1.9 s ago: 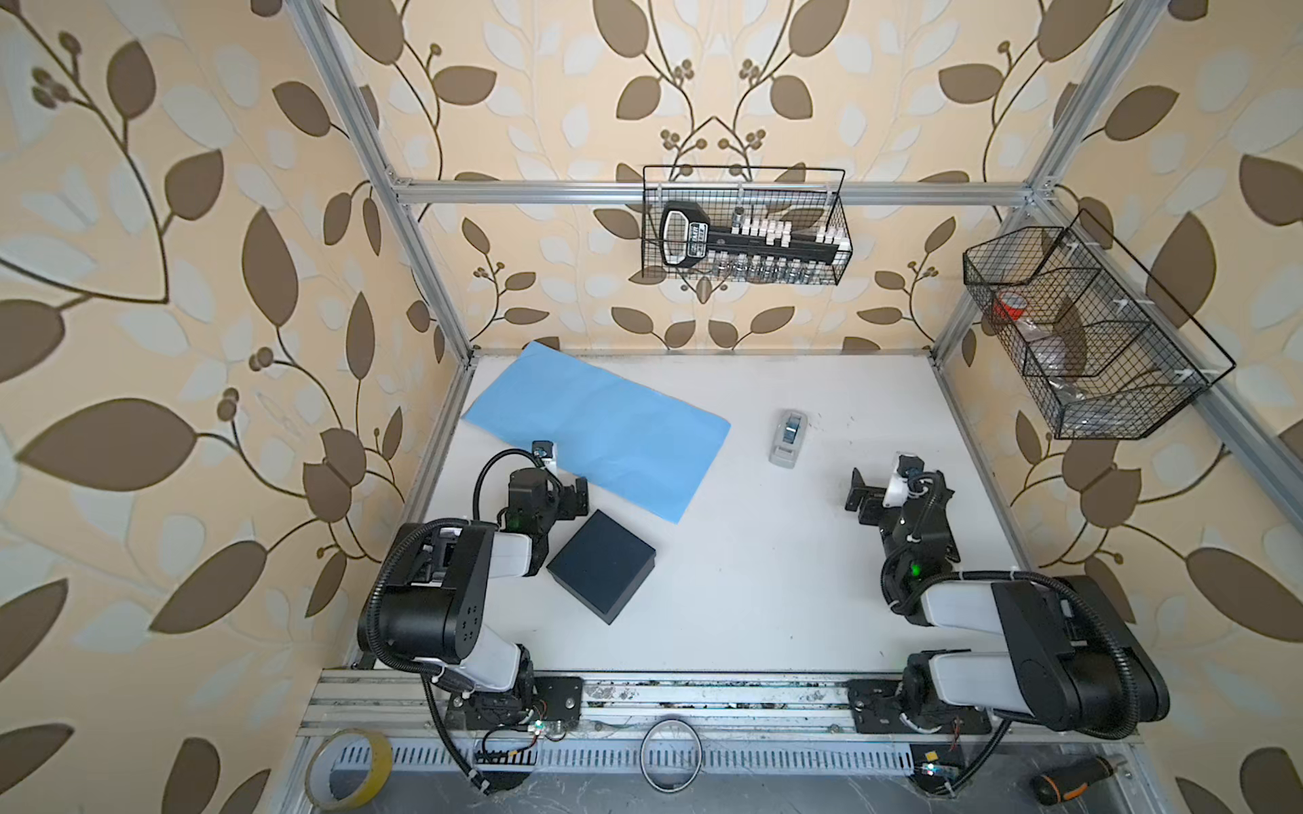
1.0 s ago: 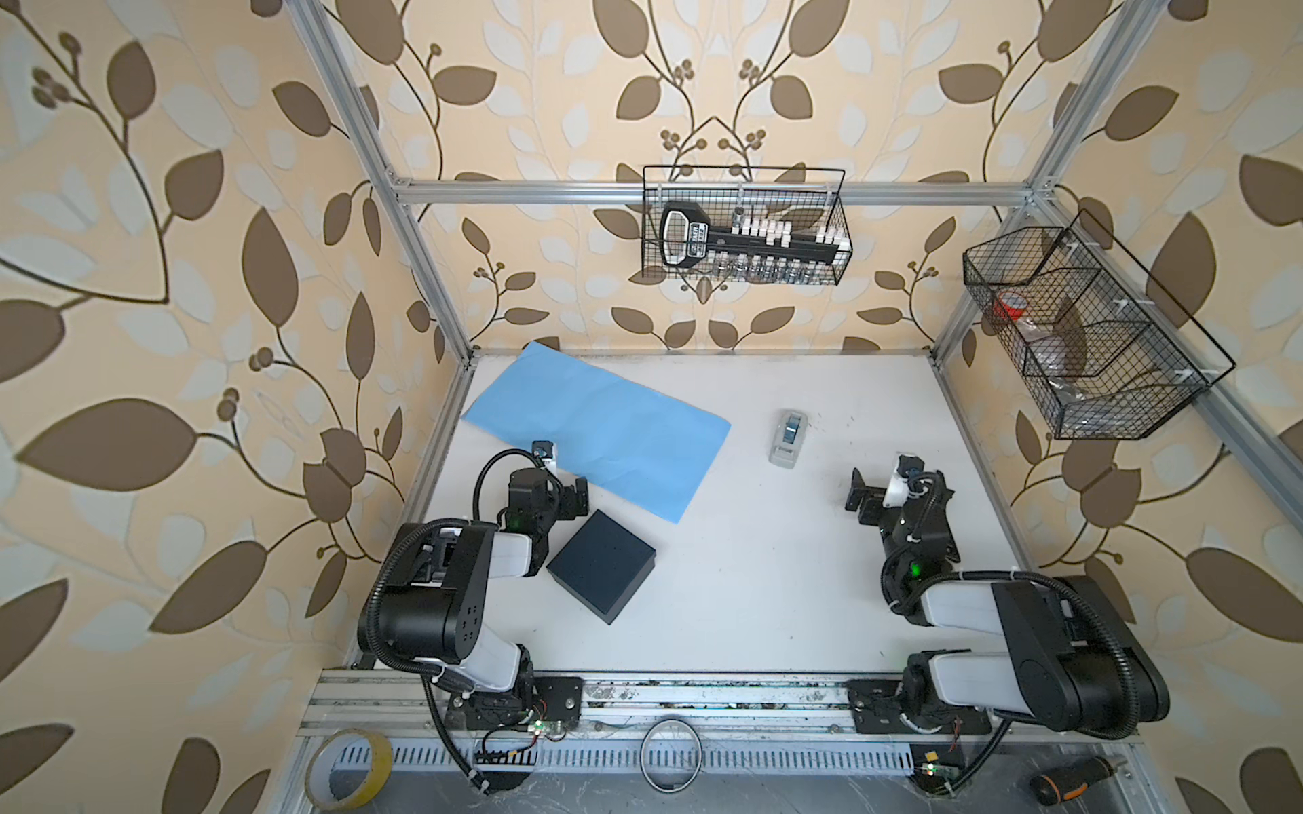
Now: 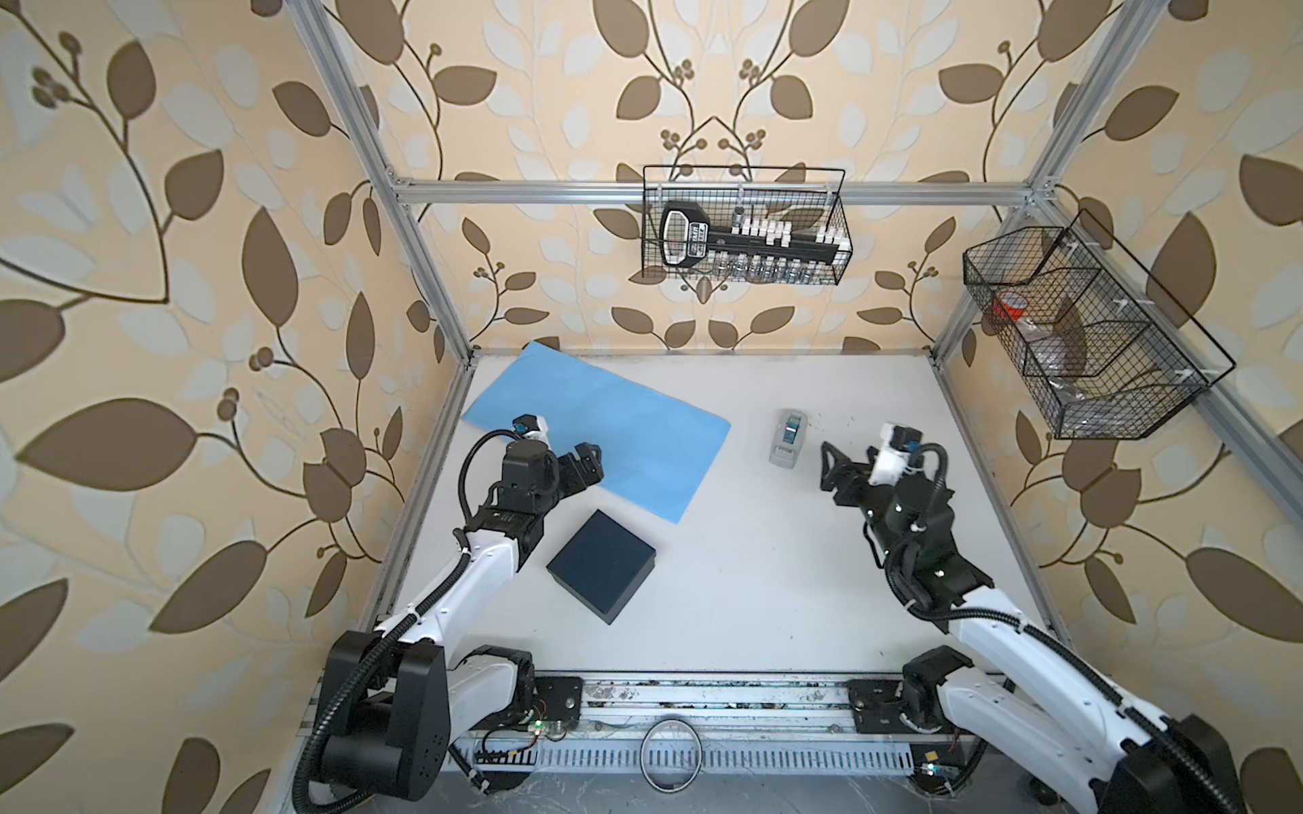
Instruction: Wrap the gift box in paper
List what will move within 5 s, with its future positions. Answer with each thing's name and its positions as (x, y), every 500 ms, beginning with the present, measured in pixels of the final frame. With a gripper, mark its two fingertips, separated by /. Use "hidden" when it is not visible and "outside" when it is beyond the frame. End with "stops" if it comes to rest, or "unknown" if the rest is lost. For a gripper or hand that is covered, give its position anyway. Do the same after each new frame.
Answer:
blue wrapping paper: (601, 429) (601, 429) (601, 429) (620, 450) (634, 468) stops
left gripper: (592, 444)/(601, 478) (610, 431)/(619, 462) (628, 418)/(638, 445) (665, 443)/(676, 470) (685, 456)/(694, 485) (677, 445)/(681, 477) (676, 450)/(680, 480) (666, 444)/(670, 474) stops
right gripper: (825, 444)/(822, 486) (779, 464)/(783, 499) (734, 484)/(743, 512) (756, 476)/(765, 502) (771, 468)/(779, 492) (758, 465)/(766, 487) (759, 458)/(768, 478) (749, 499)/(759, 521) (737, 513)/(745, 535) (727, 497)/(738, 519) (729, 488)/(741, 510)

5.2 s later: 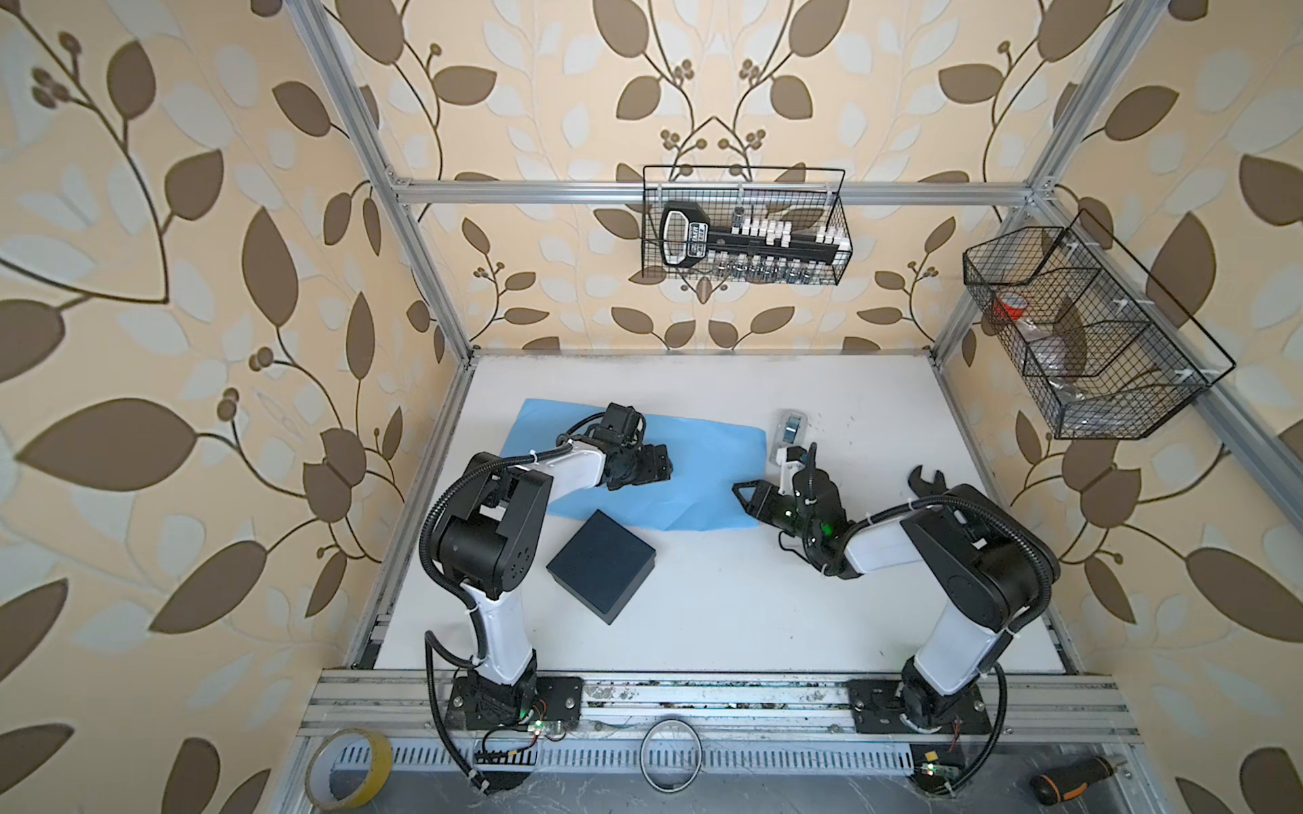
blue wrapping paper: (629, 466) (637, 476) (682, 497) (704, 497) stops
left gripper: (666, 446)/(670, 476) (651, 452)/(658, 484) (631, 478)/(637, 511) (629, 484)/(633, 519) (603, 495)/(613, 529) (576, 529)/(590, 562) (582, 530)/(595, 561) (587, 531)/(600, 560) (585, 528)/(599, 556) (582, 517)/(599, 544) (582, 505)/(603, 531)
right gripper: (733, 486)/(745, 509) (739, 511)/(751, 535) (782, 547)/(788, 570) (827, 539)/(831, 562) (753, 509)/(768, 543) (635, 545)/(649, 572) (630, 542)/(644, 568) (626, 539)/(638, 564) (620, 539)/(631, 562) (628, 526)/(638, 550) (639, 509)/(649, 535)

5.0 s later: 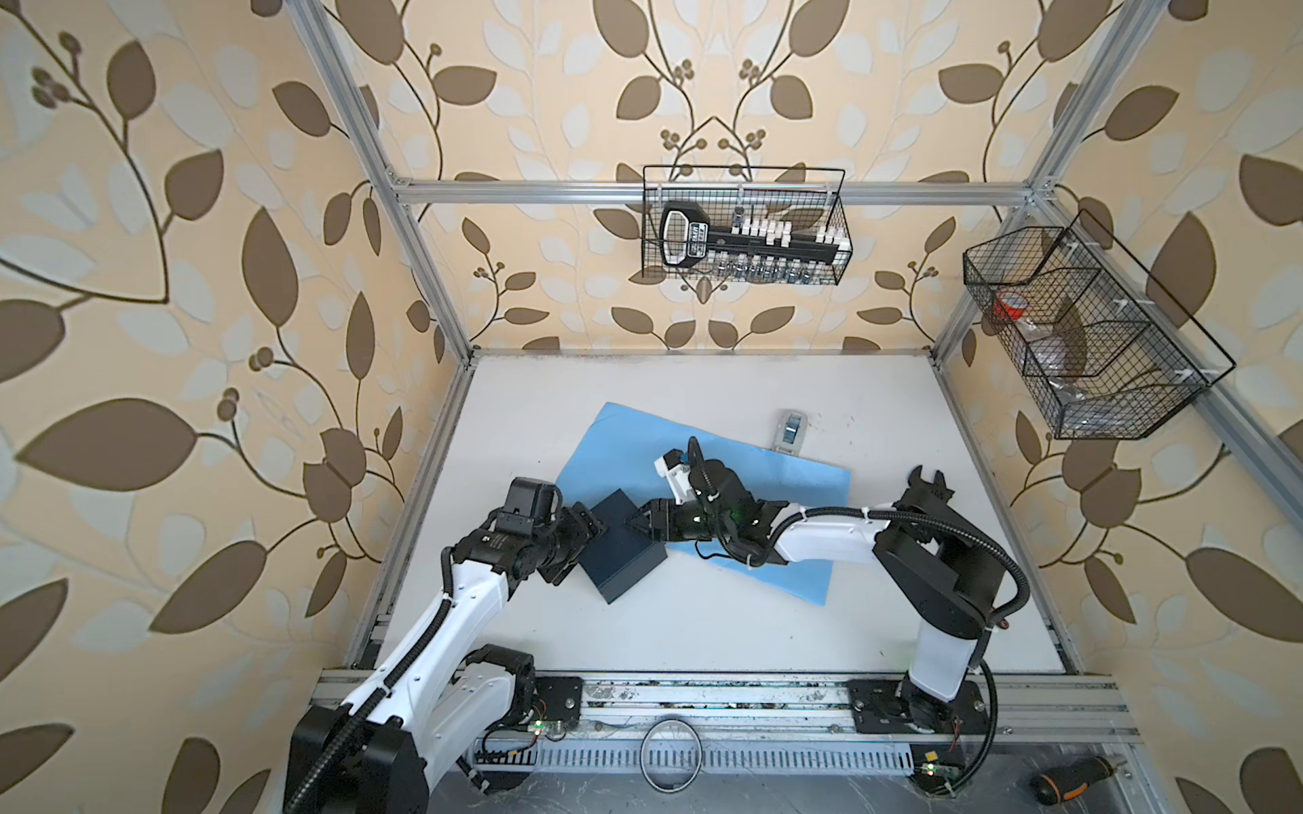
blue wrapping paper: (706, 497) (706, 497) (715, 497) (715, 499) (713, 500) (704, 506) (701, 513) (702, 533) stops
dark navy gift box: (615, 545) (658, 501) (692, 486) (696, 484) (696, 488) (696, 502) (695, 508) (692, 527) stops
left gripper: (582, 505)/(603, 531) (631, 448)/(645, 474) (678, 413)/(694, 438) (652, 418)/(666, 443) (624, 442)/(639, 465) (613, 481)/(631, 500) (615, 477)/(633, 497) (611, 488)/(630, 507) (625, 486)/(641, 509) (653, 492)/(661, 518) (667, 486)/(675, 510)
right gripper: (639, 509)/(649, 535) (688, 478)/(692, 507) (723, 482)/(723, 509) (745, 481)/(761, 505) (764, 495)/(776, 517) (772, 508)/(786, 529) (772, 514)/(788, 536) (770, 527)/(788, 551) (748, 516)/(760, 545) (729, 515)/(731, 547) (729, 505)/(731, 535)

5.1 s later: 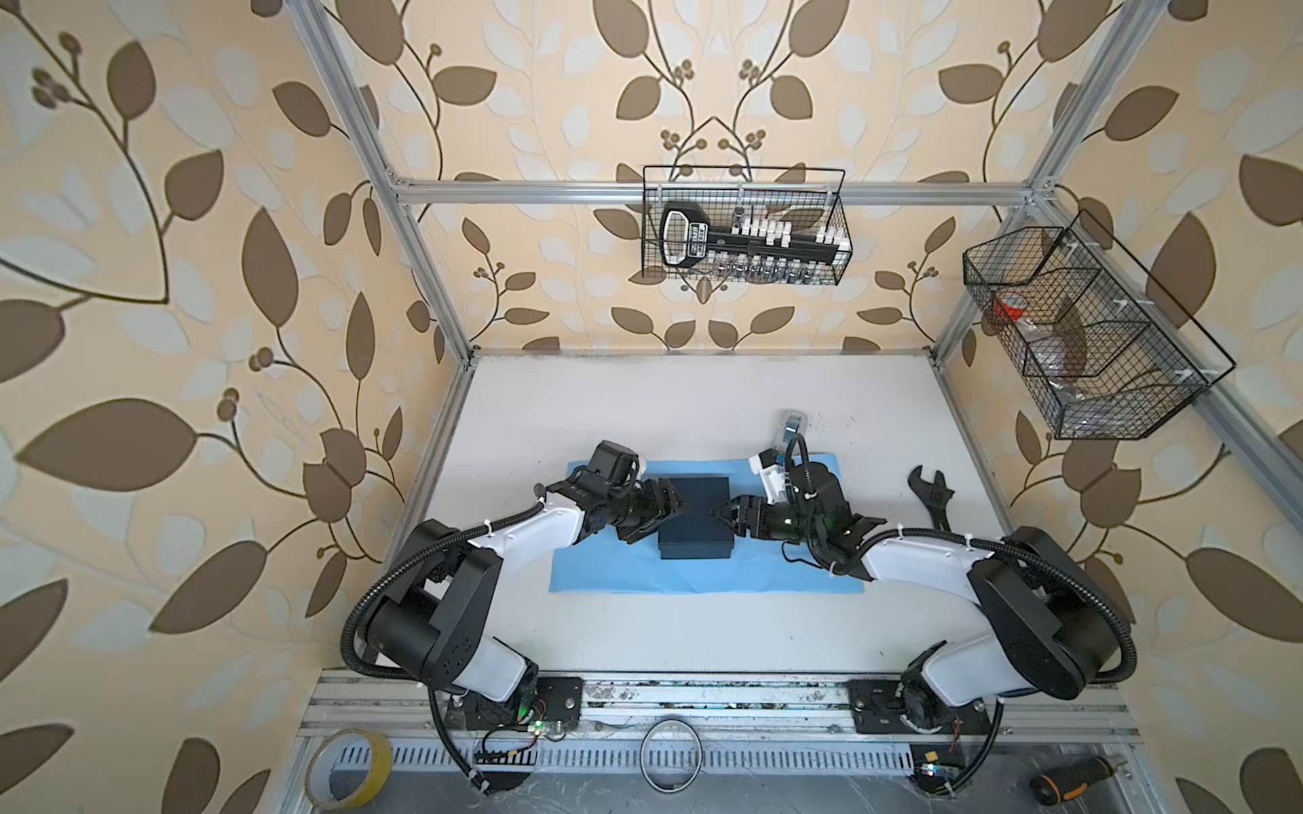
left gripper: (670, 484)/(678, 509) (676, 472)/(686, 499) (676, 470)/(688, 497) (680, 466)/(692, 492) (651, 466)/(667, 491) (620, 470)/(639, 492) (606, 476)/(624, 495) (633, 475)/(649, 497) (651, 473)/(664, 498) (647, 469)/(660, 493) (645, 505)/(653, 534)
right gripper: (729, 503)/(731, 533) (733, 499)/(735, 529) (735, 492)/(737, 523) (737, 490)/(741, 521) (757, 490)/(767, 516) (761, 495)/(776, 517) (747, 505)/(763, 526) (751, 507)/(766, 527) (754, 505)/(768, 527) (768, 494)/(780, 518) (766, 497)/(779, 521)

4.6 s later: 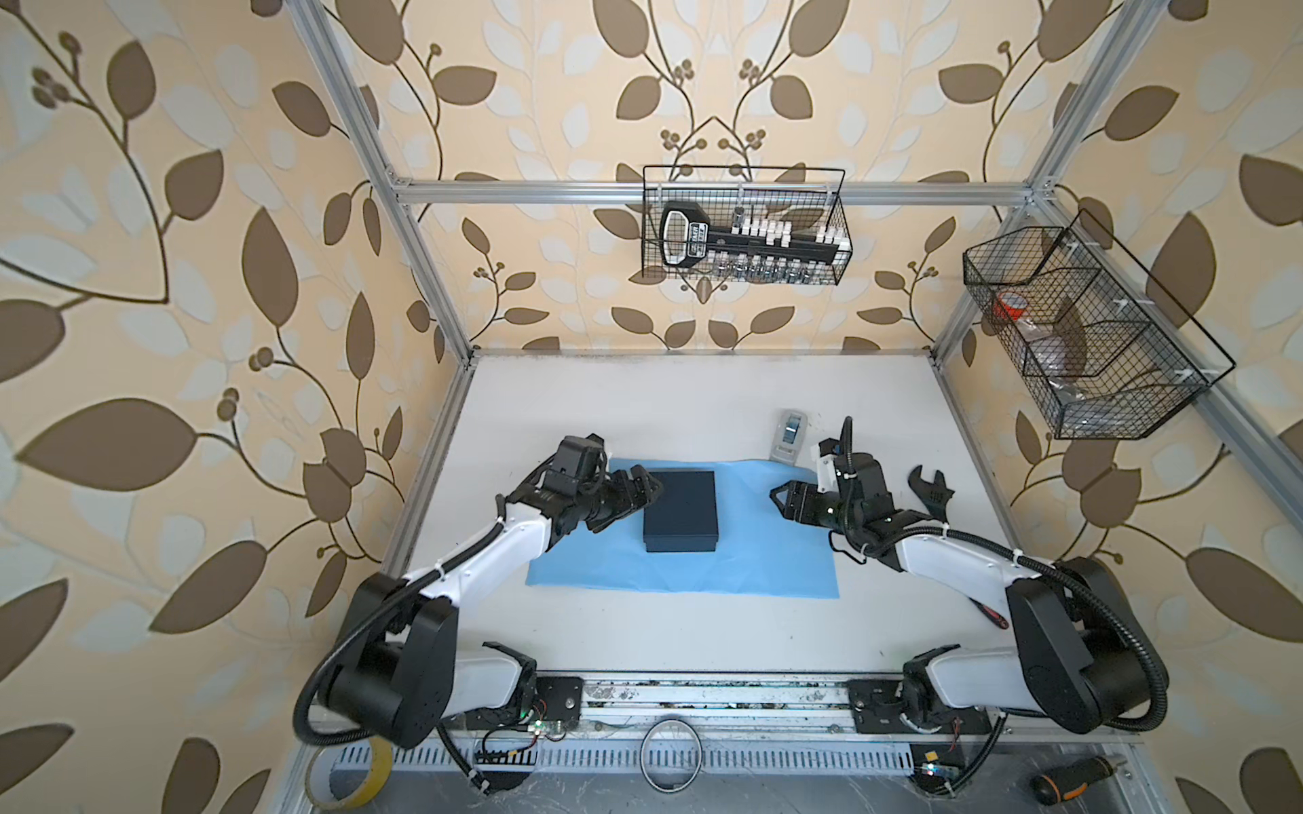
left gripper: (645, 468)/(658, 492) (645, 515)/(652, 545) (648, 526)/(651, 558) (649, 519)/(651, 551) (651, 510)/(655, 544) (671, 491)/(678, 519) (688, 474)/(698, 497) stops
right gripper: (772, 490)/(784, 515) (764, 499)/(778, 522) (764, 500)/(778, 524) (785, 492)/(796, 516) (805, 497)/(811, 516) (802, 499)/(812, 517) (797, 499)/(812, 518) (794, 503)/(809, 523) (788, 510)/(806, 529) stops

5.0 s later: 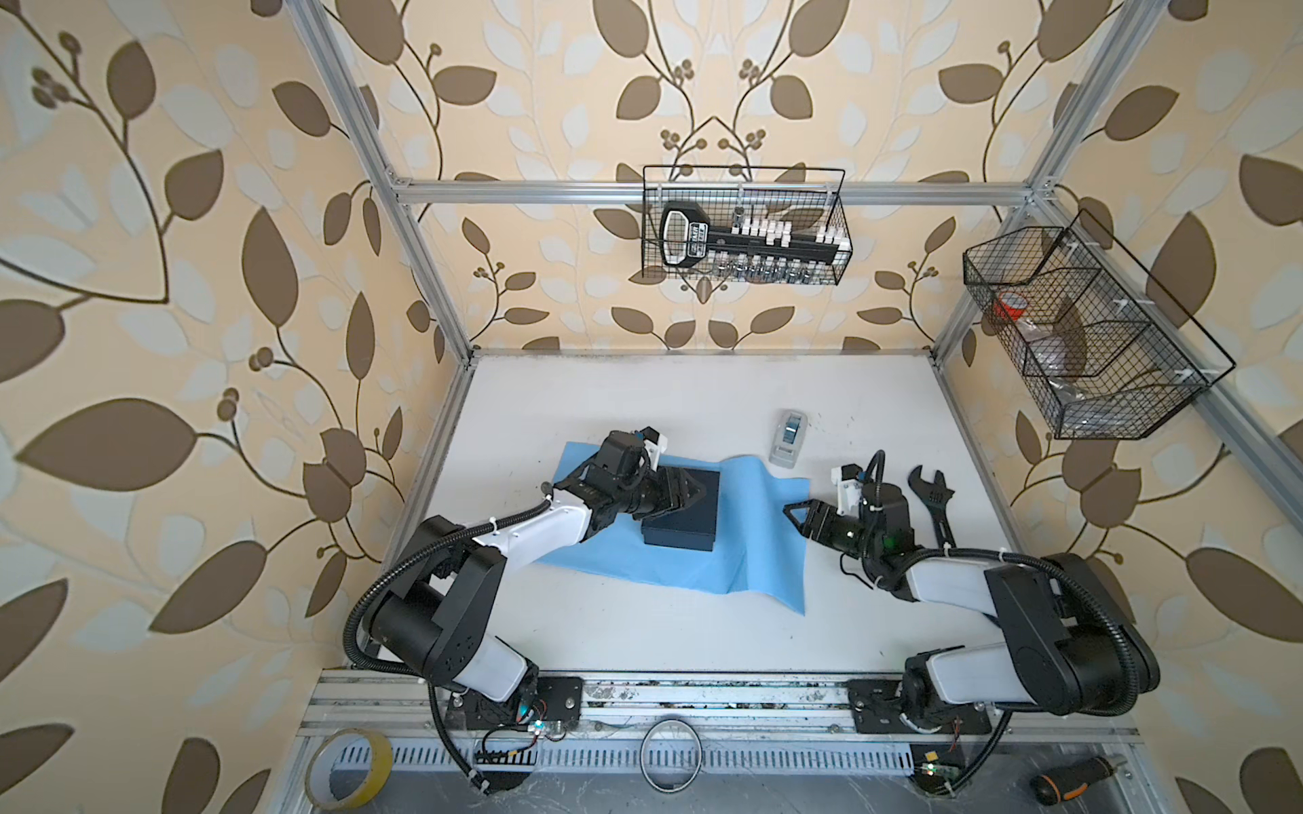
blue wrapping paper: (676, 523) (679, 523) (679, 523) (668, 521) (653, 518) (646, 517) (644, 517) (643, 516) stops
left gripper: (688, 474)/(698, 497) (688, 474)/(698, 497) (692, 472)/(702, 495) (693, 468)/(702, 495) (707, 488)/(711, 514) (717, 510)/(719, 533) (714, 510)/(716, 534) (706, 501)/(707, 527) (695, 493)/(695, 521) (684, 484)/(683, 515) (668, 474)/(666, 508)
right gripper: (784, 507)/(800, 531) (794, 505)/(807, 525) (797, 497)/(808, 514) (775, 484)/(786, 499) (738, 476)/(747, 489) (714, 474)/(722, 486) (705, 474)/(713, 486) (704, 471)/(713, 485) (708, 465)/(718, 483) (711, 460)/(723, 481) (719, 465)/(735, 492)

